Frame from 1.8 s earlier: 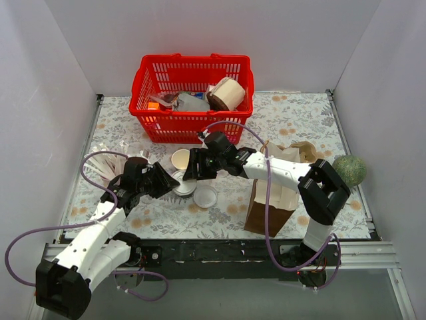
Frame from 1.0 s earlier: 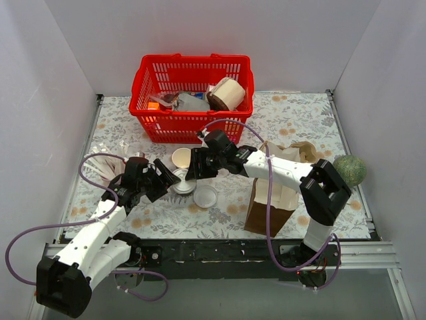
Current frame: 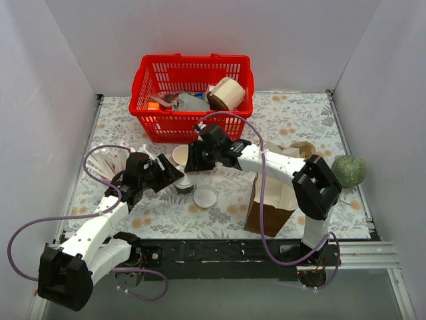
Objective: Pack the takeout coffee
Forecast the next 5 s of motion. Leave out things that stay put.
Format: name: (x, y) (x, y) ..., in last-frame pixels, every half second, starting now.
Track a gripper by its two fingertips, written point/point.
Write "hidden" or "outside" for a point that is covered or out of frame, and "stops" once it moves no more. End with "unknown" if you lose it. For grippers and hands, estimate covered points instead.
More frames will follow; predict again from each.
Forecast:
robot's right gripper: (185, 170)/(193, 170) (186, 171)/(192, 171) (186, 174)/(190, 173) (190, 175)/(194, 174) (189, 174)/(193, 173) (186, 173)/(191, 170) (186, 173)/(197, 169) (188, 174)/(198, 171) (190, 176)/(199, 173) (191, 176)/(200, 174) (193, 178)/(194, 178)

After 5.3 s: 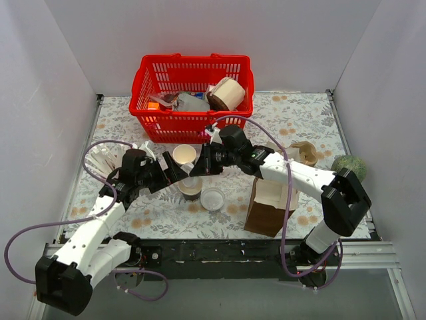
white plastic lid: (188, 176) (186, 181) (186, 182) (190, 181) (191, 173) (195, 155) (239, 109) (303, 90) (315, 100) (323, 100) (323, 100)
brown paper bag: (273, 191) (273, 191) (273, 192) (273, 193) (273, 193) (275, 193) (276, 193) (276, 193) (277, 185) (261, 160) (260, 148)
robot's left gripper: (170, 183)/(187, 174) (165, 186)/(183, 177) (167, 187)/(184, 177) (168, 186)/(186, 176) (169, 186)/(186, 175) (167, 181)/(183, 173) (189, 172)/(202, 166) (250, 165)/(275, 169) (265, 162)/(267, 162) (240, 144)/(241, 144) (249, 133)/(250, 133)
robot's right gripper: (191, 173)/(191, 173) (188, 179)/(188, 179) (186, 178)/(187, 178) (192, 177)/(193, 178) (193, 173)/(193, 173) (192, 153)/(193, 154) (245, 104)/(246, 104) (303, 92)/(305, 92) (312, 103)/(314, 104) (318, 103)/(320, 104) (319, 103)/(321, 104)

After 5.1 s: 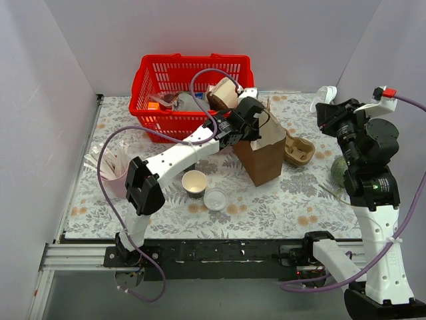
white plastic lid: (324, 100) (315, 98) (289, 111) (251, 135) (213, 159) (197, 171) (199, 175) (200, 175) (199, 177) (198, 179) (196, 181)
robot's left gripper: (254, 131)/(255, 131) (246, 127)/(266, 126) (229, 132)/(254, 131) (178, 185)/(200, 175) (170, 196)/(191, 182) (170, 188)/(187, 171) (174, 186)/(191, 170) (176, 186)/(192, 171) (177, 186)/(193, 171) stops
robot's right gripper: (320, 103)/(322, 104) (318, 105)/(320, 106) (283, 108)/(284, 107) (215, 152)/(216, 152) (201, 169)/(202, 169) (198, 171)/(200, 171) (198, 175)/(201, 175) (201, 173)/(207, 173) (200, 173)/(206, 173) (197, 177)/(205, 176) (194, 180)/(206, 177)

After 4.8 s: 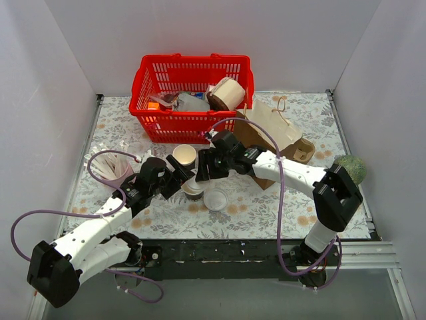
white plastic lid: (198, 180) (194, 184) (194, 185) (193, 183) (193, 182) (192, 182) (190, 182) (191, 183) stops
robot's left gripper: (180, 185)/(193, 173) (181, 185)/(192, 174) (180, 187)/(191, 177) (178, 189)/(188, 181) (180, 186)/(185, 181) (181, 186)/(186, 181) (180, 188)/(186, 181) (180, 193)/(190, 184) (174, 195)/(190, 182) (166, 183)/(183, 170) (174, 181)/(185, 173)
robot's right gripper: (196, 179)/(207, 177) (192, 182)/(204, 180) (192, 182)/(205, 180) (192, 180)/(204, 178) (194, 178)/(205, 178) (190, 175)/(200, 176) (193, 176)/(197, 177) (192, 177)/(199, 178) (189, 176)/(197, 177) stops

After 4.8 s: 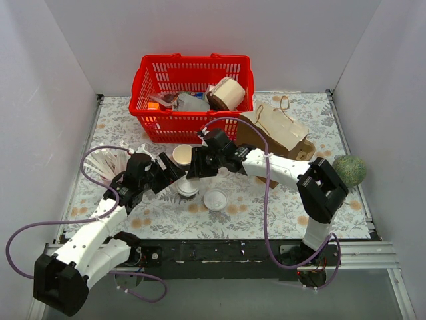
white plastic lid: (188, 184) (187, 182) (188, 181) (189, 181) (190, 182) (188, 181) (189, 181) (194, 179) (201, 178) stops
dark paper coffee cup: (188, 186) (188, 185) (189, 184) (191, 184) (191, 185) (190, 184) (191, 183) (200, 179) (222, 171) (225, 169) (226, 169)
robot's left gripper: (171, 181)/(184, 172) (175, 182)/(183, 177) (177, 183)/(182, 179) (177, 183)/(182, 180) (177, 186)/(188, 178) (175, 187)/(189, 177) (175, 187)/(188, 178) (174, 181)/(186, 174) (180, 178)/(191, 172) (189, 179)/(195, 177) (190, 180)/(192, 179)
robot's right gripper: (188, 177)/(196, 176) (185, 175)/(193, 175) (184, 175)/(194, 174) (187, 175)/(198, 173) (194, 179)/(202, 178) (196, 176)/(200, 176) (197, 176)/(199, 175) (202, 174)/(203, 173) stops

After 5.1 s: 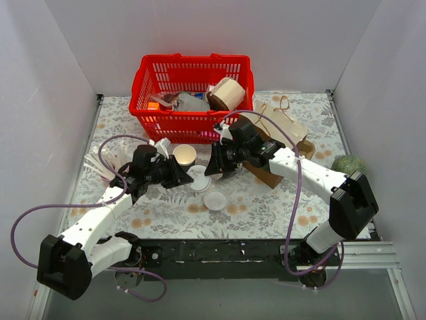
white plastic lid: (198, 178) (187, 181) (177, 180) (177, 179) (179, 175) (180, 175) (180, 181) (180, 184) stops
dark paper coffee cup: (226, 169) (225, 169) (222, 167) (220, 163) (202, 173) (186, 191) (184, 196) stops
robot's left gripper: (190, 180)/(192, 179) (180, 183)/(182, 182) (170, 184)/(172, 182) (169, 183)/(171, 182) (171, 177)/(173, 176) (171, 178)/(173, 177) (172, 184)/(174, 184) (171, 188)/(174, 187) (173, 189)/(175, 188) (172, 190)/(175, 188) (169, 192)/(178, 187)
robot's right gripper: (205, 173)/(208, 172) (213, 160)/(222, 158) (213, 165)/(222, 160) (227, 157)/(227, 157) (212, 159)/(212, 159) (192, 186)/(192, 186) (193, 185)/(195, 184) (194, 176)/(204, 172) (198, 171)/(209, 168) (189, 183)/(199, 178) (186, 181)/(196, 176)

